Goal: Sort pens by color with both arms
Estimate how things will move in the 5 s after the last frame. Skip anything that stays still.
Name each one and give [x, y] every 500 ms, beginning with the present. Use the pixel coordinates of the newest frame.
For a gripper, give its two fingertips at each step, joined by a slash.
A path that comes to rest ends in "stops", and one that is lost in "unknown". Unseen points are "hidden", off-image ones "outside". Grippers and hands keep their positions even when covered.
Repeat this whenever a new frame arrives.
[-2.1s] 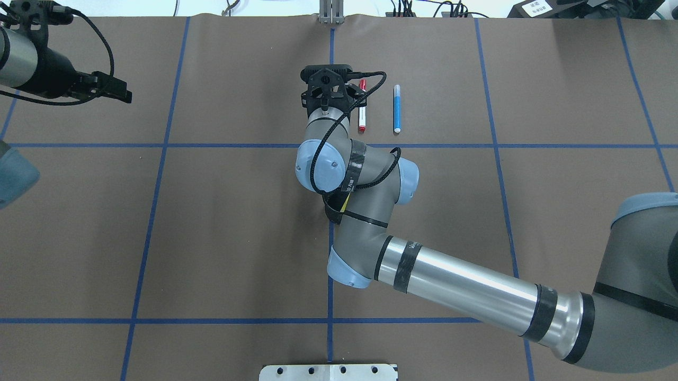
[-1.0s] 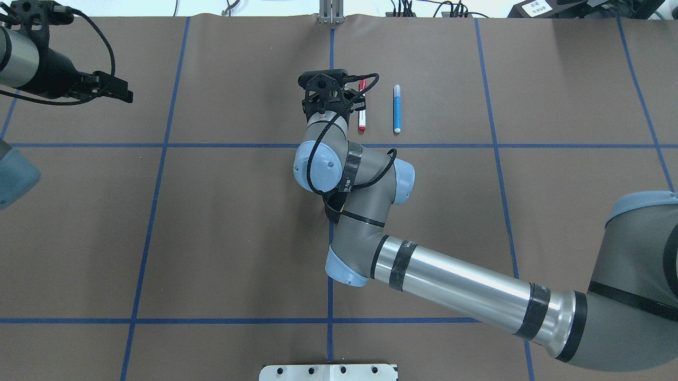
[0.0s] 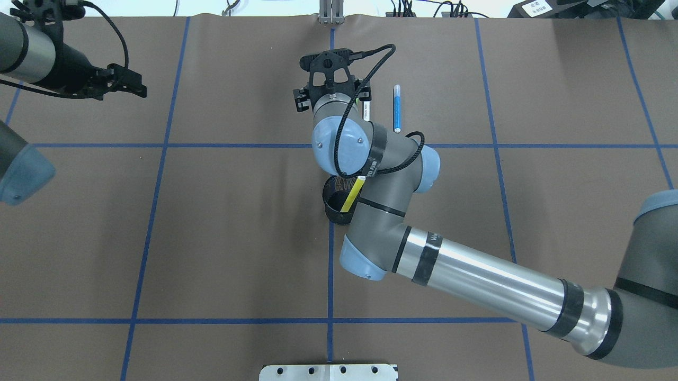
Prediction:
robot's left gripper: [113, 96]/[153, 93] [166, 100]/[210, 94] [232, 123]/[278, 117] [310, 141]/[356, 148] [332, 143]/[373, 161] [343, 158]/[380, 177] [351, 160]/[384, 179] [353, 173]/[384, 191] [350, 173]/[379, 190] [347, 167]/[376, 183] [346, 171]/[371, 185]
robot's right gripper: [317, 84]/[357, 78] [401, 78]/[441, 75] [510, 92]/[548, 94] [561, 98]/[599, 99] [566, 102]/[603, 103] stops

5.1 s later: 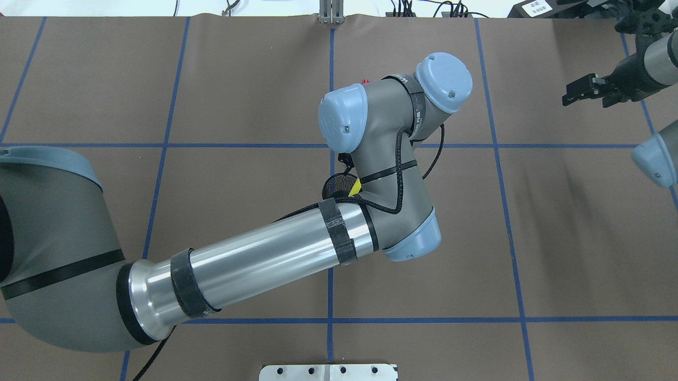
yellow marker: [352, 196] [350, 192] [356, 179] [363, 162] hidden [318, 59] [309, 49] hidden hidden hidden hidden
robot's left gripper: [347, 172]/[370, 185] [351, 176]/[365, 183] [356, 175]/[363, 179] [362, 147]/[370, 151] [347, 86]/[356, 89] [314, 42]/[322, 43] [302, 29]/[309, 29] [301, 49]/[308, 48] [300, 60]/[307, 59] [303, 69]/[311, 68] [295, 72]/[327, 71]
robot's right gripper: [564, 102]/[602, 103] [563, 100]/[601, 102] [560, 98]/[598, 99] [559, 96]/[596, 97] [558, 94]/[595, 95] [557, 92]/[595, 93] [557, 90]/[595, 91] stops

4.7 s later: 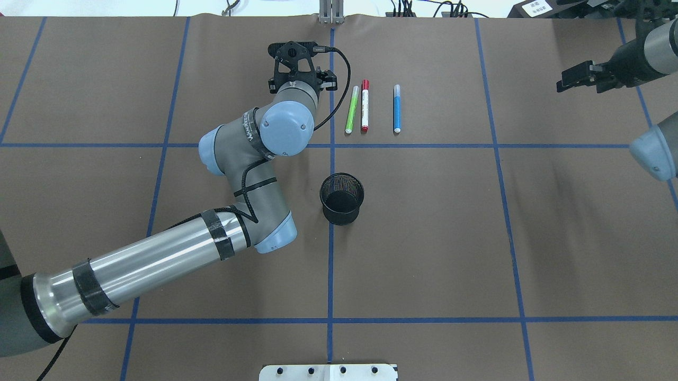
robot's left gripper: [298, 71]/[319, 70] [297, 70]/[336, 69] [281, 64]/[320, 67] [184, 66]/[224, 76] [51, 67]/[90, 78] outside/[4, 84] outside outside outside outside outside
robot's right gripper: [559, 88]/[596, 89] [559, 86]/[596, 87] [565, 81]/[603, 82] [587, 75]/[626, 78] [614, 83]/[656, 81] [639, 101]/outside [650, 102]/outside [652, 101]/outside [650, 98]/outside [652, 103]/outside [654, 105]/outside

